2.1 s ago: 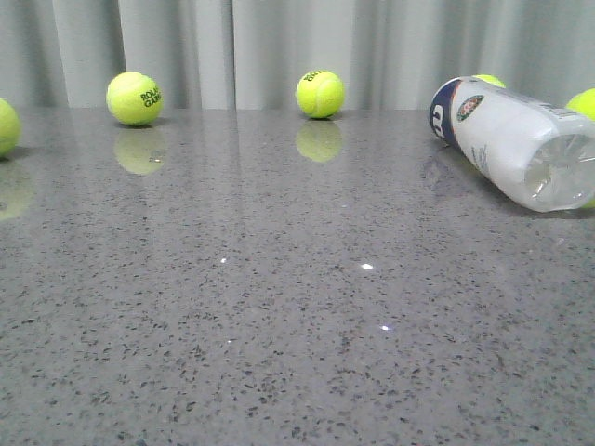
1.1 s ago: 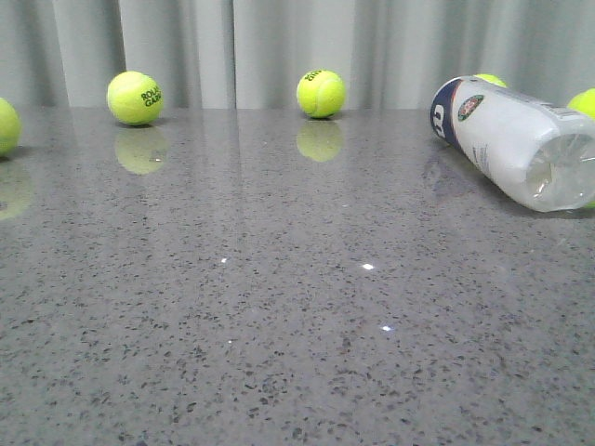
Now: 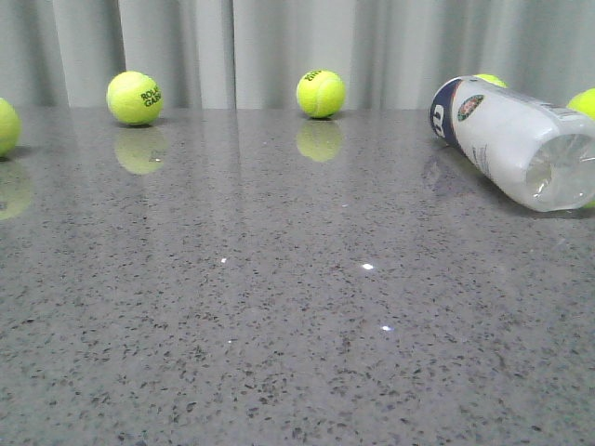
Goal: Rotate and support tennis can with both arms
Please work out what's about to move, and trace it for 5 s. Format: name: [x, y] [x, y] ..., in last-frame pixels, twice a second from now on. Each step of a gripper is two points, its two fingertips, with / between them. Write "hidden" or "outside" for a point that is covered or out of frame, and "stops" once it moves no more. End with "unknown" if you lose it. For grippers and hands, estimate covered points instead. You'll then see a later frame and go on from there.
white and blue tennis ball can: [514, 142] [514, 142] [521, 141] [470, 104] [386, 75] [366, 109] [364, 118] [361, 125] [343, 144] [334, 148] [334, 148]
robot's right gripper: outside [593, 70]/outside [522, 160]/[589, 182] [496, 110]/[544, 120] [426, 109]/[409, 88] [417, 163]/[397, 140] [415, 168]/[396, 144] [414, 167]/[398, 145] [412, 167]/[399, 144] [418, 89]/[408, 69] outside

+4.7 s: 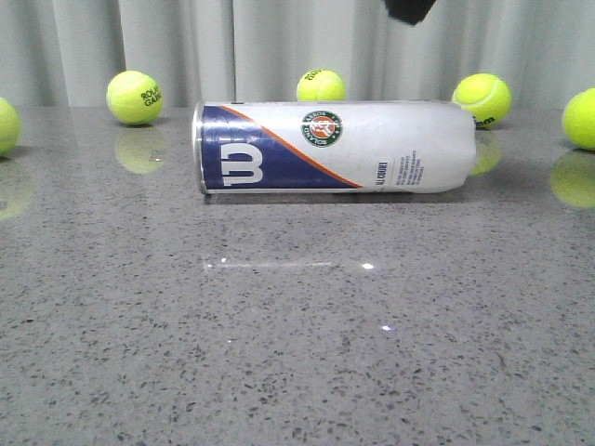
white and blue tennis ball can: [334, 148] [334, 148] [334, 148] [334, 148] [334, 148] [334, 148] [334, 148] [334, 148] [349, 131] [362, 78] [296, 35]
robot's left gripper: outside outside outside outside outside outside [76, 82]/[128, 32] [248, 149]/[284, 87] [304, 109]/[318, 72] [324, 48]/[326, 43] outside
robot's right gripper: [442, 30]/[442, 25] outside outside outside outside stops

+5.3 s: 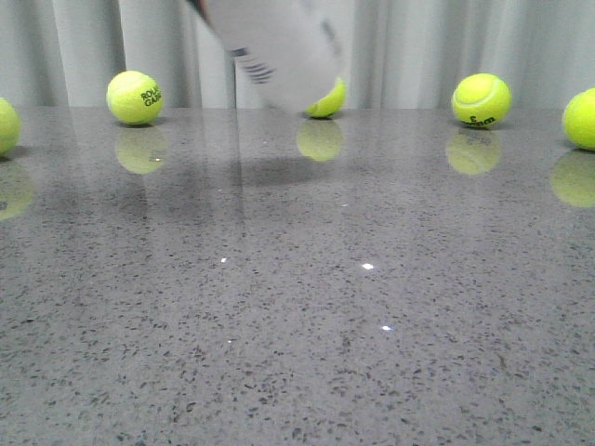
white and blue tennis ball can: [244, 11] [240, 26] [236, 42] [229, 55] [213, 59] [223, 64] [222, 67] [213, 69] [212, 69] stops

